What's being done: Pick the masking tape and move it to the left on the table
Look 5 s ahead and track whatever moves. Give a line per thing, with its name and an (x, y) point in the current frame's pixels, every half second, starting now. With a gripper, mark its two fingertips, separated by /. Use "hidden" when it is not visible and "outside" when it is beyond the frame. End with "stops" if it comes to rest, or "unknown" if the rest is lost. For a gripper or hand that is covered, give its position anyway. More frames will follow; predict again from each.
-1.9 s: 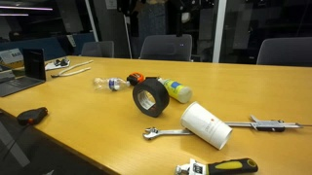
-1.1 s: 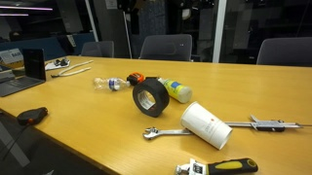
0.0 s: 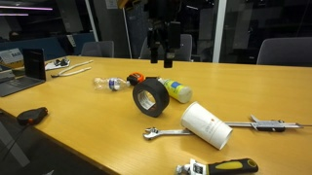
black masking tape roll: (151, 98) (151, 98) (150, 97) (150, 97) (149, 97) (147, 95) (148, 83) (149, 70) (144, 59) (121, 50) (103, 54)
gripper: (167, 68)/(154, 64) (172, 88)/(168, 82) (159, 88)/(164, 87) (143, 82)/(152, 83) (136, 84)/(146, 85) (136, 92)/(143, 92) (137, 93)/(144, 93) (147, 74)/(152, 75) (137, 51)/(139, 52) (119, 47)/(118, 48) (106, 51)/(100, 51)

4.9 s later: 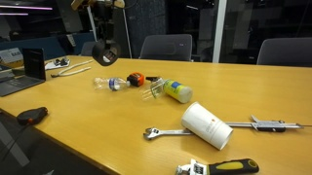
black masking tape roll: (106, 52) (94, 57) (76, 61) (74, 65) (83, 70) (88, 75) (84, 78) (82, 79) (80, 87) (86, 89) (88, 89)
gripper: (108, 50)/(104, 50) (102, 54)/(94, 54) (88, 60)/(77, 61) (84, 58)/(73, 60) (94, 60)/(86, 64) (90, 68)/(85, 73) (84, 70)/(80, 76) (83, 72)/(79, 77) (82, 79)/(78, 83) (82, 74)/(76, 81) (96, 52)/(91, 60)

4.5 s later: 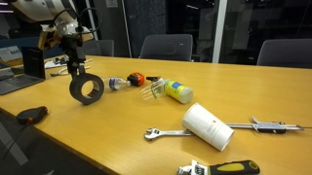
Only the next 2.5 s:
gripper: (82, 74)/(76, 80) (98, 50)/(93, 58) (120, 15)/(115, 28) (131, 14)/(123, 30) (131, 54)/(124, 56) (126, 74)/(119, 69)

